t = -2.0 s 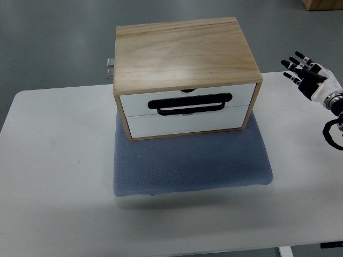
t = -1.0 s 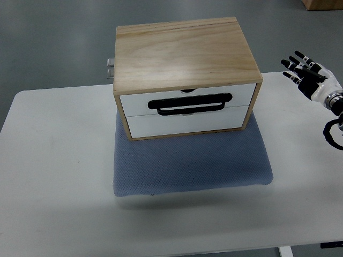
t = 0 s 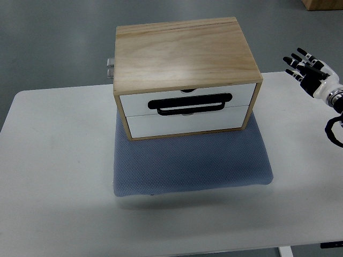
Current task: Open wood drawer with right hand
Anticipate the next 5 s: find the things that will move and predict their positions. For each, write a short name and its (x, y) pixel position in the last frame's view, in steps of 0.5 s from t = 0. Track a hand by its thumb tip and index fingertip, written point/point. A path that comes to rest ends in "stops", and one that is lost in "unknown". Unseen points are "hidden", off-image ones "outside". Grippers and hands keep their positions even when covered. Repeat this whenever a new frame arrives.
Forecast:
black and white robot hand: (298, 67)/(298, 49) (299, 68)/(299, 50) (308, 56)/(307, 38) (330, 18)/(322, 0) outside outside (175, 73)/(135, 20) (185, 93)/(139, 46) (198, 127)/(151, 93) (188, 124)/(153, 95) (188, 126)/(159, 102)

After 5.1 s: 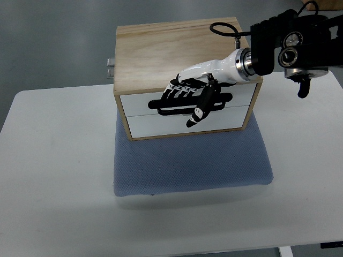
white-fronted wooden drawer with black handle: (188, 100) (188, 100) (188, 100) (188, 100) (189, 104) (190, 109) (191, 113) (192, 115) stops
black and white robot hand: (188, 126)/(161, 103) (190, 130)/(163, 104) (193, 134)/(164, 104) (194, 136)/(167, 105) (199, 144)/(169, 115) (204, 152)/(170, 126) (209, 158)/(172, 134) (214, 160)/(174, 135) (220, 162)/(177, 136) (214, 147)/(168, 119) (190, 86)/(148, 54)

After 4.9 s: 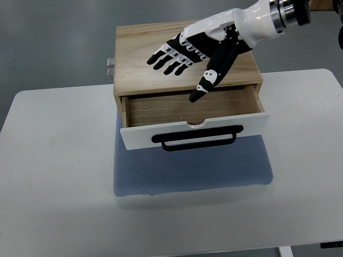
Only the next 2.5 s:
black and white robot hand: (191, 100)/(148, 63) (182, 3)/(147, 0) outside outside outside (280, 49)/(282, 27)

